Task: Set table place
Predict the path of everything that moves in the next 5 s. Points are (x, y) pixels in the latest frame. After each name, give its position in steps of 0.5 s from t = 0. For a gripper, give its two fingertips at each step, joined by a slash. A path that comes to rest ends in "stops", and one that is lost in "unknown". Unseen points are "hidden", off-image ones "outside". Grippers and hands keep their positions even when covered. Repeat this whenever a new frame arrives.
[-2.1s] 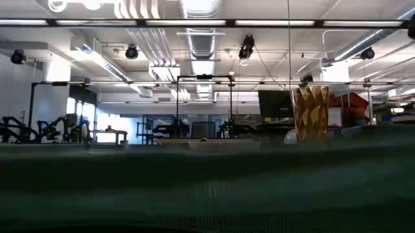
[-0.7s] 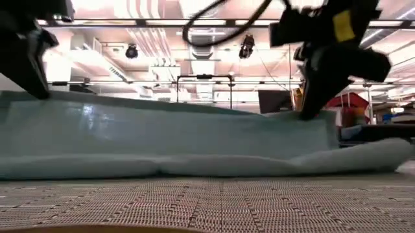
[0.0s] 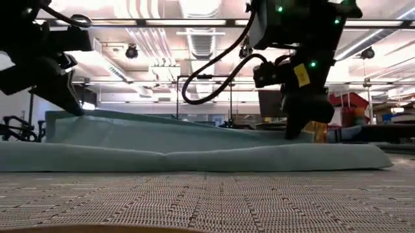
light teal cloth napkin: (191, 148) (191, 148) (192, 154) (193, 159) stops
left gripper: (79, 116)/(84, 114) (84, 113)/(88, 111) (83, 113)/(89, 108) (81, 117)/(87, 110) (79, 127)/(85, 122) (85, 135)/(90, 132) (84, 143)/(89, 141) (78, 147)/(83, 145) (77, 149)/(83, 148) (79, 149)/(84, 148) (73, 149)/(79, 148)
right gripper: (291, 140)/(286, 138) (291, 142)/(286, 140) (291, 137)/(286, 134) (292, 137)/(288, 133) (294, 148)/(289, 145) (291, 150)/(286, 148) (288, 150)/(283, 148) (285, 149)/(280, 147) stops

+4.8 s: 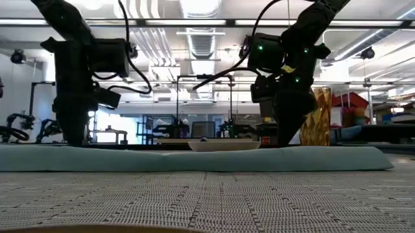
left gripper: (74, 149)/(80, 148) (72, 149)/(79, 148) (71, 149)/(77, 148) (73, 148)/(79, 146) (79, 143)/(84, 142) (85, 139)/(89, 137) (85, 138)/(90, 137) (84, 130)/(88, 128) (88, 124)/(93, 122) (94, 119)/(99, 117) (99, 114)/(105, 112)
right gripper: (283, 149)/(279, 147) (283, 149)/(279, 147) (283, 149)/(279, 147) (286, 149)/(281, 147) (294, 150)/(288, 148) (302, 151)/(294, 149) (301, 151)/(295, 149) (300, 143)/(295, 141) (296, 135)/(292, 133) (292, 129)/(288, 126) (288, 122)/(284, 120)

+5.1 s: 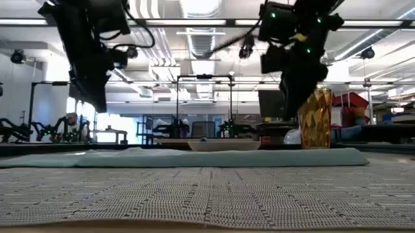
grey woven placemat: (213, 186) (213, 186) (213, 186) (217, 186) (217, 186) (217, 186) (217, 186) (208, 189) (205, 190) stops
left gripper: (100, 113)/(106, 111) (107, 146)/(111, 144) (77, 154)/(82, 153) (111, 128)/(115, 126) (109, 129)/(114, 127) (107, 131)/(112, 128) (106, 132)/(111, 129) (74, 151)/(80, 149) (101, 121)/(107, 118) (92, 121)/(103, 119) (56, 152)/(72, 149)
right gripper: (287, 121)/(283, 118) (278, 148)/(271, 145) (289, 153)/(281, 150) (274, 142)/(268, 139) (270, 138)/(265, 135) (265, 134)/(261, 131) (261, 130)/(257, 127) (288, 148)/(282, 145) (276, 135)/(269, 131) (277, 130)/(269, 127) (291, 143)/(283, 141)

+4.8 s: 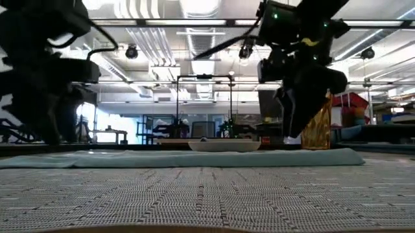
light teal cloth napkin: (185, 159) (185, 159) (185, 159) (186, 158) (186, 157) (181, 156) (181, 146) (190, 116) (196, 101) (204, 106) (206, 133)
left gripper: (56, 148)/(73, 145) (56, 159)/(69, 156) (57, 159)/(71, 156) (65, 153)/(76, 151) (59, 156)/(72, 155) (61, 158)/(68, 156) (65, 135)/(70, 133) (77, 85)/(82, 83) (80, 66)/(85, 65) (74, 62)/(80, 60) (52, 83)/(59, 80)
right gripper: (292, 138)/(284, 137) (289, 150)/(282, 148) (297, 154)/(287, 152) (297, 154)/(287, 152) (296, 154)/(287, 152) (294, 153)/(287, 151) (293, 135)/(287, 133) (289, 96)/(284, 93) (300, 79)/(295, 77) (319, 74)/(313, 72) (347, 97)/(340, 94)

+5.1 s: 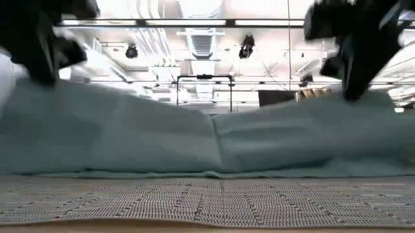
light teal cloth napkin: (206, 138) (209, 154) (211, 160) (211, 160) (211, 160) (211, 160) (211, 160) (212, 158) (215, 154) (213, 157) (210, 160)
left gripper: (47, 87)/(55, 84) (65, 121)/(73, 121) (61, 104)/(77, 109) (41, 124)/(66, 129) (36, 141)/(58, 142) (29, 147)/(49, 145) (22, 153)/(40, 149) (18, 156)/(33, 151) (19, 156)/(30, 152) (15, 156)/(28, 152) (26, 157)/(42, 150)
right gripper: (352, 102)/(345, 99) (350, 136)/(342, 134) (375, 130)/(355, 129) (400, 147)/(373, 144) (386, 163)/(373, 156) (383, 160)/(373, 154) (381, 156)/(373, 152) (379, 142)/(372, 139) (384, 122)/(377, 120) (403, 134)/(395, 131) (395, 156)/(385, 152)

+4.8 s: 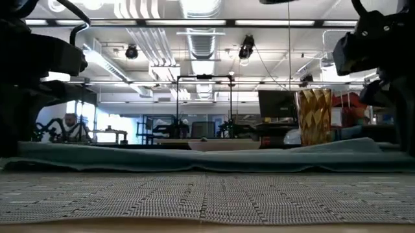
light teal cloth napkin: (211, 160) (210, 160) (209, 160) (202, 161) (198, 161) (198, 161) (199, 158) (200, 159) (200, 161) (198, 159) (197, 158)
grey woven placemat: (209, 184) (209, 184) (209, 184) (201, 185) (195, 185) (194, 185) (200, 182) (209, 183) (215, 184) stops
left gripper: (9, 157)/(27, 150) (51, 156)/(65, 151) (93, 154)/(103, 151) (88, 155)/(96, 154) (156, 116)/(163, 110) (186, 150)/(194, 147) (186, 161)/(195, 158) stops
right gripper: (414, 157)/(406, 151) (364, 156)/(354, 152) (314, 155)/(302, 153) (325, 155)/(314, 154) (331, 129)/(325, 126) (357, 146)/(346, 141) (364, 153)/(345, 150) (367, 154)/(347, 151) (365, 156)/(351, 153) (365, 153)/(348, 150) (357, 149)/(346, 146)

